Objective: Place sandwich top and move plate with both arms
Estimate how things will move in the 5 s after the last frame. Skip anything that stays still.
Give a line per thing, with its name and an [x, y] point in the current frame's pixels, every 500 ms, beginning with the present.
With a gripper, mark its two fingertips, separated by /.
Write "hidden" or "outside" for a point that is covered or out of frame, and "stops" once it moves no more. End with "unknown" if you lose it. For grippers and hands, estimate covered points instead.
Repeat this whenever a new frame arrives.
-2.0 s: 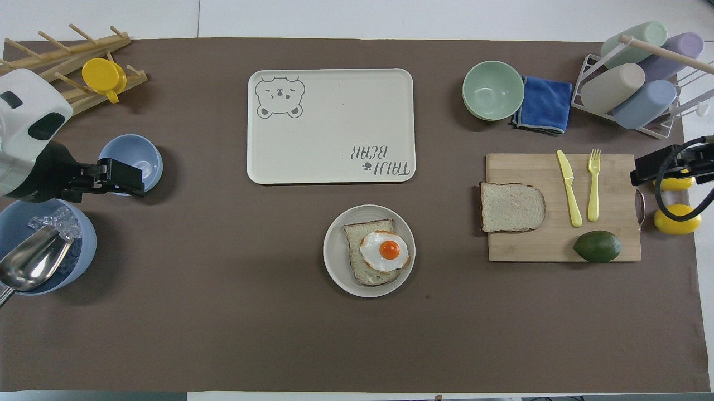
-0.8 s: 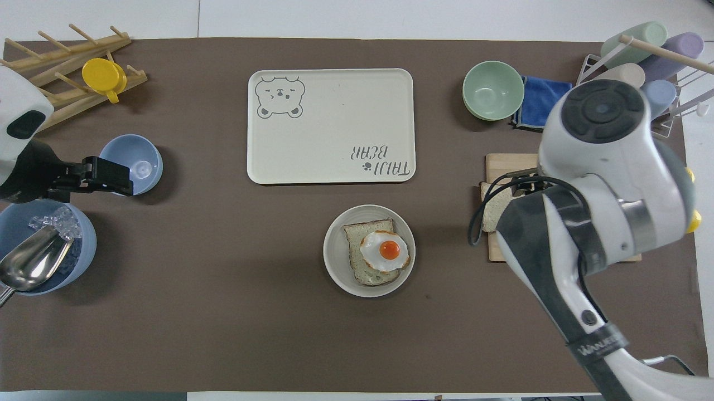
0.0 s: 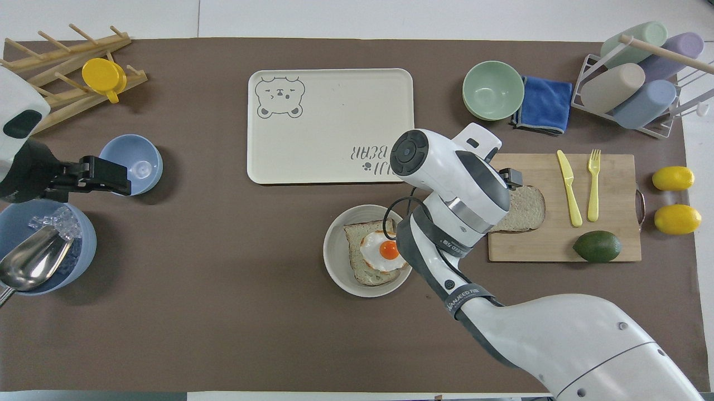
plain bread slice: [512, 207] [512, 207] [512, 207] [510, 207] [489, 223] [459, 247] [446, 242] [396, 254] [384, 253] stops
robot's right gripper: [510, 184]/[470, 190] [504, 193]/[471, 197] [501, 200]/[477, 203] [494, 203]/[488, 203] [491, 215]/[486, 215] [467, 253]/[462, 253] [449, 239]/[445, 240] [385, 251]/[382, 252] [368, 250]/[364, 251] [367, 250]/[361, 252] [372, 244]/[333, 246]

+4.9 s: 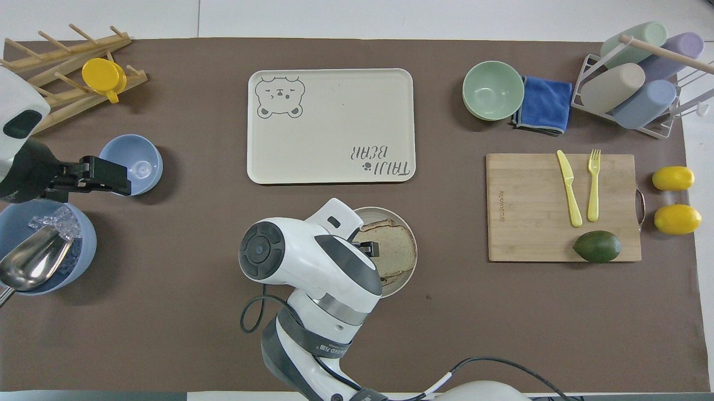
robot's left gripper: [124, 186]/[64, 194] [124, 186]/[64, 194] [125, 186]/[65, 194] [128, 188]/[68, 195] [138, 199]/[79, 205] [223, 223]/[173, 223] [305, 236]/[262, 237] [325, 250]/[284, 251] [337, 262]/[303, 265] [339, 264]/[312, 268] [342, 265]/[321, 269]
robot's right gripper: [368, 250]/[336, 253] [475, 179]/[424, 174] [615, 176]/[554, 174] [668, 179]/[604, 183] [675, 186]/[615, 188] [688, 182]/[628, 185] [691, 183]/[632, 185] [678, 184]/[620, 187] [686, 180]/[626, 183] [702, 181]/[643, 181] [704, 181]/[645, 181]

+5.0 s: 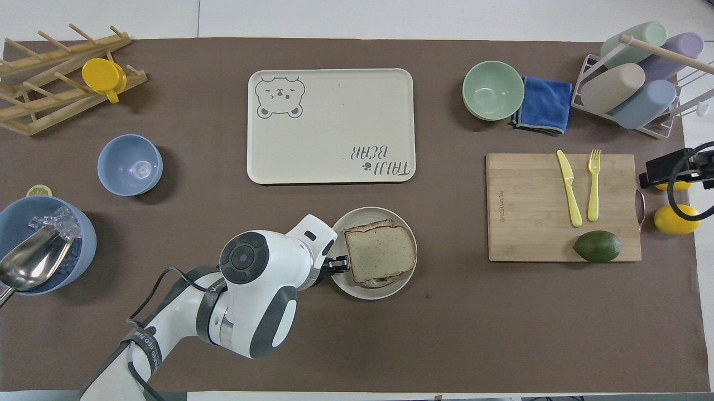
plain bread slice: [379, 254] [382, 253] [385, 258] [374, 240] [349, 185] [331, 132] [325, 112] stops
round white plate: [370, 253] [373, 253] [375, 257] [363, 238] [339, 186] [322, 134] [317, 114] stops
bread slice with egg topping: [374, 254] [376, 254] [379, 260] [367, 243] [342, 189] [325, 138] [320, 118] stops
robot's left gripper: [342, 265]/[320, 269] [342, 269]/[332, 270] [337, 266]/[336, 267] [325, 255]/[323, 255] [293, 199]/[291, 199] [280, 141]/[278, 142] [275, 129]/[274, 130] [280, 134]/[279, 135] [284, 132]/[259, 143] [224, 111]/[185, 126] [136, 125]/[84, 141]

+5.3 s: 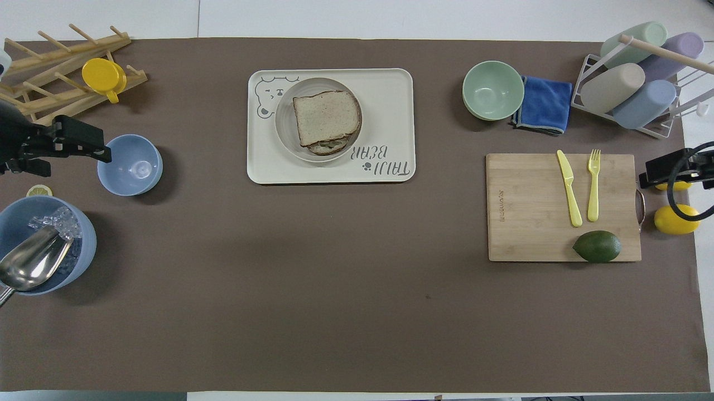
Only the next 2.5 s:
robot's left gripper: [104, 153]/[47, 167] [95, 185]/[35, 198] [86, 192]/[24, 194] [87, 189]/[25, 190] stops

